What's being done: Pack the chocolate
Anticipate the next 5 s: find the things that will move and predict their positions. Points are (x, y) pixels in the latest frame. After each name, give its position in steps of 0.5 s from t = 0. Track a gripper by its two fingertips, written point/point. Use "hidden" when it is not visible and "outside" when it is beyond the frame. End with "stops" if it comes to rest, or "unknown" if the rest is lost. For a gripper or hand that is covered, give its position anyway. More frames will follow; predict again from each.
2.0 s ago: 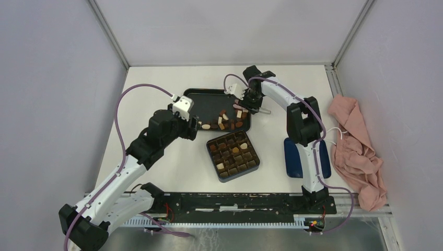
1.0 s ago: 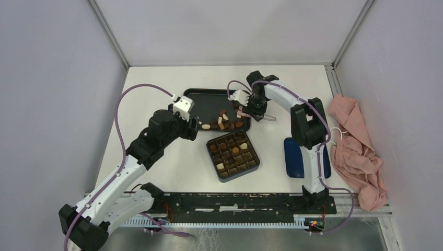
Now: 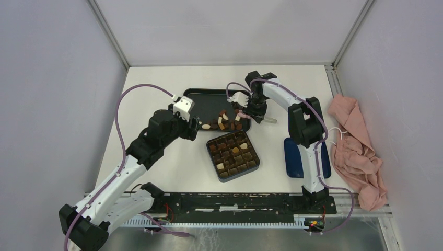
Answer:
pink-tipped tongs: (257, 117) (256, 114) (255, 109) (247, 111) stops
robot's left gripper: (186, 117)/(200, 124) (186, 117)/(200, 124) (188, 116)/(205, 123) (219, 118)/(228, 113) (232, 104)/(242, 97) (242, 102)/(246, 99) (236, 102)/(238, 99) stops
robot's right gripper: (258, 122)/(259, 118) (258, 122)/(258, 119) (254, 113)/(255, 110) (245, 115)/(246, 112) (244, 116)/(245, 113) (244, 119)/(246, 115) (245, 128)/(248, 113) (244, 122)/(246, 111) stops

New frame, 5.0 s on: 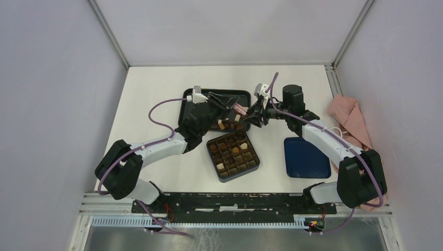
pink-tipped tongs: (248, 114) (248, 113) (248, 113) (248, 112) (249, 105) (254, 104) (256, 105) (254, 105) (251, 105) stops
robot's left gripper: (237, 100)/(239, 96) (237, 101)/(239, 96) (236, 103)/(240, 95) (235, 104)/(240, 94) (202, 100)/(216, 94) (180, 112)/(200, 115) (176, 119)/(195, 124) stops
robot's right gripper: (243, 120)/(245, 112) (243, 117)/(244, 114) (243, 118)/(244, 113) (244, 118)/(246, 112) (251, 112)/(254, 107) (261, 111)/(262, 106) (259, 108)/(261, 104) (258, 110)/(260, 105) (256, 110)/(257, 105) (254, 110)/(255, 105) (252, 108)/(253, 103)

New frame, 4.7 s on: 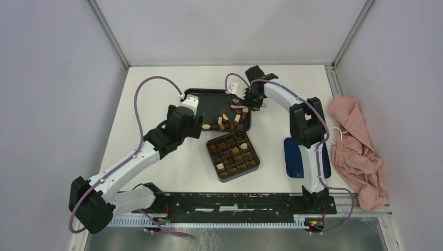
pink-tipped tongs: (248, 105) (247, 105) (247, 105) (247, 105) (246, 109) (250, 125) (252, 130) (252, 131) (252, 135) (252, 145) (253, 153)
robot's left gripper: (178, 120)/(196, 125) (178, 120)/(197, 126) (179, 121)/(197, 126) (179, 121)/(198, 126) (201, 135)/(209, 134) (207, 157)/(215, 155) (211, 154)/(213, 154) (211, 151)/(211, 151) (206, 145)/(206, 145) (208, 148)/(208, 148) (208, 152)/(208, 152)
robot's right gripper: (253, 110)/(254, 105) (251, 109)/(252, 104) (251, 109)/(252, 105) (251, 110)/(252, 106) (252, 114)/(253, 110) (256, 130)/(257, 125) (258, 135)/(259, 131) (260, 137)/(260, 132) (259, 138)/(259, 133) (260, 152)/(259, 147) (261, 155)/(260, 150)

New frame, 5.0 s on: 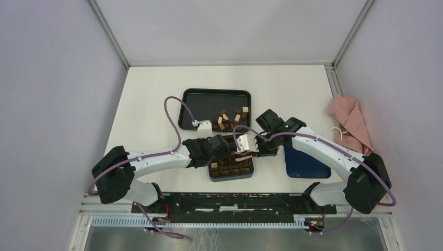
pink-tipped tongs: (253, 153) (252, 156) (251, 156) (250, 131) (250, 114) (249, 114) (248, 116) (247, 117) (246, 116) (248, 111) (252, 131)
robot's left gripper: (208, 152)/(208, 152) (203, 151)/(210, 149) (200, 142)/(210, 140) (185, 119)/(202, 116) (181, 115)/(201, 118) (175, 116)/(195, 119) (175, 116)/(195, 119) (175, 116)/(194, 120) (175, 116)/(194, 120) (177, 117)/(196, 120) (198, 136)/(210, 136)
robot's right gripper: (261, 156)/(260, 151) (260, 158)/(259, 152) (259, 158)/(258, 152) (255, 124)/(256, 118) (254, 115)/(254, 110) (254, 118)/(254, 113) (254, 121)/(254, 116) (253, 121)/(253, 117) (251, 121)/(251, 117) (253, 114)/(253, 110) (260, 136)/(260, 132)

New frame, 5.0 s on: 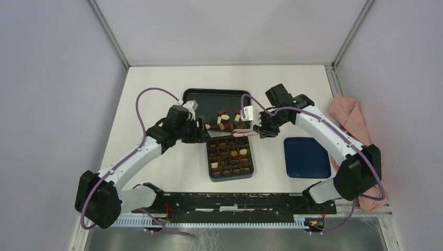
pink-tipped tongs: (253, 132) (259, 147) (262, 153) (261, 148) (253, 123) (249, 116) (245, 112) (241, 113) (239, 113) (239, 112) (234, 141)
white oval chocolate: (225, 117) (225, 117) (225, 117) (225, 117) (225, 117) (225, 117) (225, 117) (225, 117) (225, 116) (224, 114) (218, 145)
robot's left gripper: (198, 138)/(210, 138) (202, 143)/(214, 143) (200, 136)/(212, 136) (198, 130)/(211, 131) (187, 114)/(203, 118) (179, 115)/(194, 119) stops
robot's right gripper: (260, 136)/(260, 132) (267, 154)/(267, 150) (271, 156)/(270, 152) (269, 156)/(268, 150) (259, 124)/(259, 119) (252, 114)/(252, 109) (250, 116)/(250, 111) (247, 116)/(246, 111) (244, 116)/(244, 112) (245, 116)/(245, 111) (244, 143)/(242, 138)

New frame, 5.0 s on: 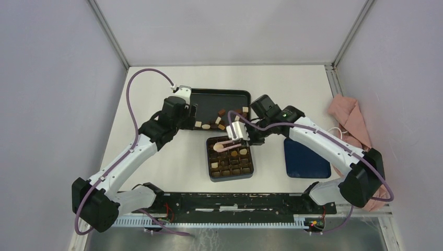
pink-tipped tongs: (233, 144) (231, 161) (228, 162) (228, 164) (227, 163) (237, 127) (245, 115) (243, 111) (240, 109) (239, 110) (238, 112)
white oval chocolate: (218, 147) (217, 170) (215, 170) (216, 173) stops
robot's right gripper: (244, 145)/(242, 140) (240, 161)/(238, 156) (237, 159)/(234, 155) (238, 162)/(235, 158) (237, 161)/(234, 156) (247, 127)/(246, 122) (251, 118)/(251, 114) (247, 113)/(247, 107) (244, 113)/(244, 107) (242, 114)/(242, 110) (244, 116)/(244, 112)

